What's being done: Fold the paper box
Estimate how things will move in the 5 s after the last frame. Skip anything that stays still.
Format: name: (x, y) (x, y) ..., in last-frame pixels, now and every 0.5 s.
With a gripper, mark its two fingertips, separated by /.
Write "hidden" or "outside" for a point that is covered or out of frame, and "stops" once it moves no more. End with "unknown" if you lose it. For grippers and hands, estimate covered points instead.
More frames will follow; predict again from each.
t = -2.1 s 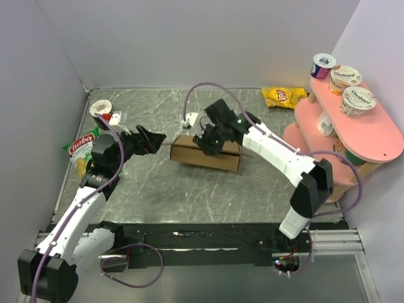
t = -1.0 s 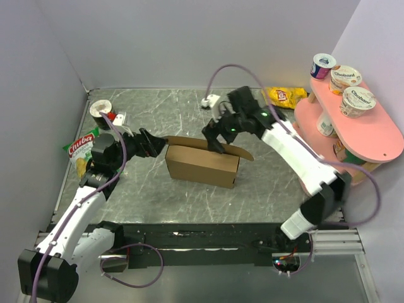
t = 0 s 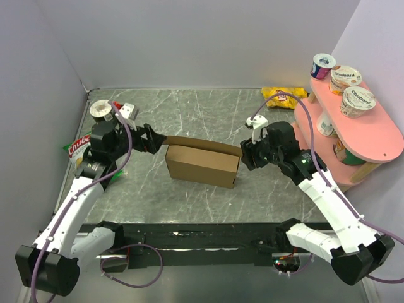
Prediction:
brown cardboard box: (203, 162) (203, 159) (202, 158) (202, 157) (202, 156) (202, 154) stops
robot's left gripper: (147, 129)/(165, 136) (151, 136)/(167, 147) (150, 131)/(167, 142) (161, 126)/(170, 135) (164, 130)/(166, 132) (170, 130)/(170, 130) (169, 129)/(169, 129) (168, 135)/(168, 135) stops
robot's right gripper: (242, 159)/(254, 152) (245, 153)/(245, 153) (244, 152)/(244, 152) (243, 153)/(243, 153) (243, 153)/(243, 153) (244, 152)/(244, 152) (244, 148)/(244, 148) stops

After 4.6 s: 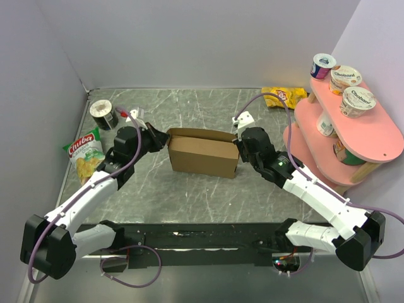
brown cardboard box: (203, 153) (203, 153) (203, 152) (204, 149) (206, 147) stops
robot's right gripper: (244, 145)/(244, 145) (243, 145)/(243, 145) (241, 144)/(241, 144) (242, 139)/(242, 139) (241, 133)/(241, 133) (240, 131)/(240, 131) (239, 132)/(239, 132) (240, 136)/(240, 136) (240, 136)/(240, 136) stops

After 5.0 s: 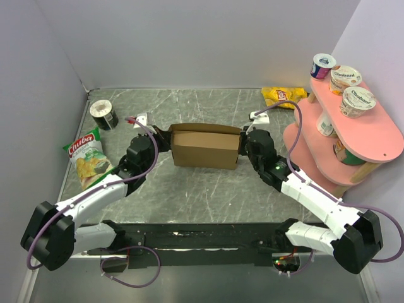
robot's left gripper: (170, 133)/(170, 133) (170, 132)/(170, 132) (167, 136)/(173, 135) (155, 143)/(173, 140) (149, 134)/(171, 135) (156, 137)/(165, 138) (160, 135)/(165, 136) (165, 136)/(165, 136) stops

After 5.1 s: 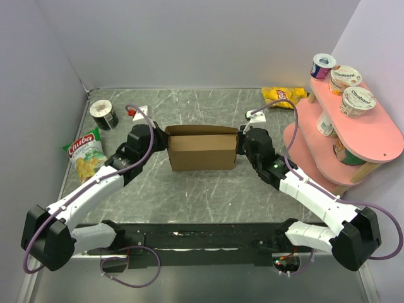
brown cardboard box: (202, 148) (203, 148) (203, 150) (203, 150) (205, 150) (206, 149) (212, 149) stops
robot's left gripper: (168, 136)/(168, 136) (169, 138)/(169, 138) (168, 139)/(168, 139) (168, 139)/(168, 139) (171, 138)/(171, 138) (171, 137)/(171, 137) (178, 138)/(178, 138) stops
robot's right gripper: (237, 139)/(237, 139) (237, 139)/(237, 139) (237, 140)/(237, 140) (237, 141)/(238, 141) (236, 150)/(246, 149) (237, 148)/(258, 143) (207, 138)/(223, 124) (205, 137)/(215, 120) (208, 130)/(212, 123) (211, 125)/(211, 125) (212, 130)/(212, 130)

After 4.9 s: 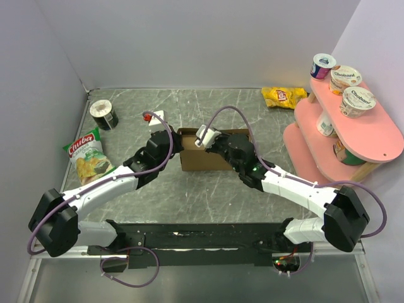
robot's left gripper: (180, 138)/(180, 138) (180, 138)/(180, 138) (180, 138)/(180, 138) (180, 139)/(180, 139) (180, 139)/(180, 139) (181, 139)/(181, 139) (181, 140)/(181, 140) (169, 149)/(183, 149) (153, 152)/(172, 153) (165, 121)/(179, 119) (179, 121)/(188, 120)
robot's right gripper: (212, 130)/(212, 130) (211, 131)/(213, 128) (205, 140)/(214, 125) (211, 136)/(215, 124) (211, 133)/(214, 127) (213, 133)/(214, 131) stops

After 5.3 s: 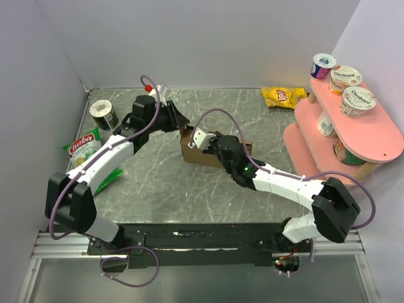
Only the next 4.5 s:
robot's left gripper: (184, 122)/(189, 121) (187, 120)/(188, 120) (183, 121)/(188, 120) (188, 120)/(188, 120) (186, 123)/(187, 123) (171, 124)/(187, 121) (163, 123)/(172, 124) (176, 127)/(181, 129) (183, 129)/(185, 130) (183, 128)/(184, 128)

